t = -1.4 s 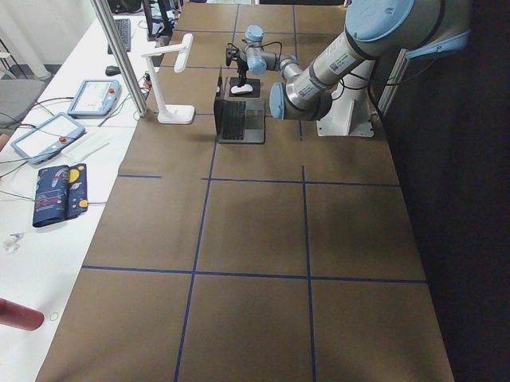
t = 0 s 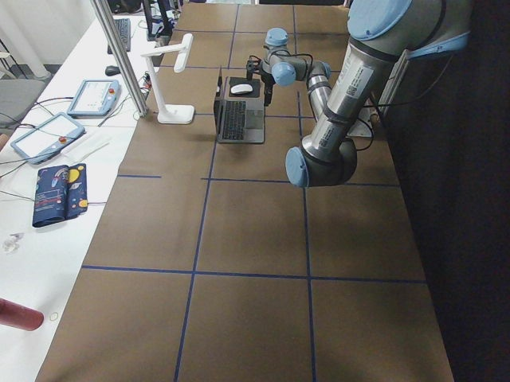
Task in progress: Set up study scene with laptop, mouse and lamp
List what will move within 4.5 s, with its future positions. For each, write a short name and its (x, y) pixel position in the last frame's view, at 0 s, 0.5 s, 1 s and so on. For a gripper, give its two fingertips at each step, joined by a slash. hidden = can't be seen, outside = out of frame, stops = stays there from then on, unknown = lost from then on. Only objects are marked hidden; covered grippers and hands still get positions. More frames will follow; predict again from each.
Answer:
robot's left gripper: (265, 105)/(265, 90) (262, 126)/(267, 112) (256, 157)/(262, 141) (246, 184)/(255, 166) (237, 226)/(246, 204) (233, 274)/(242, 247) (239, 285)/(241, 256) stops

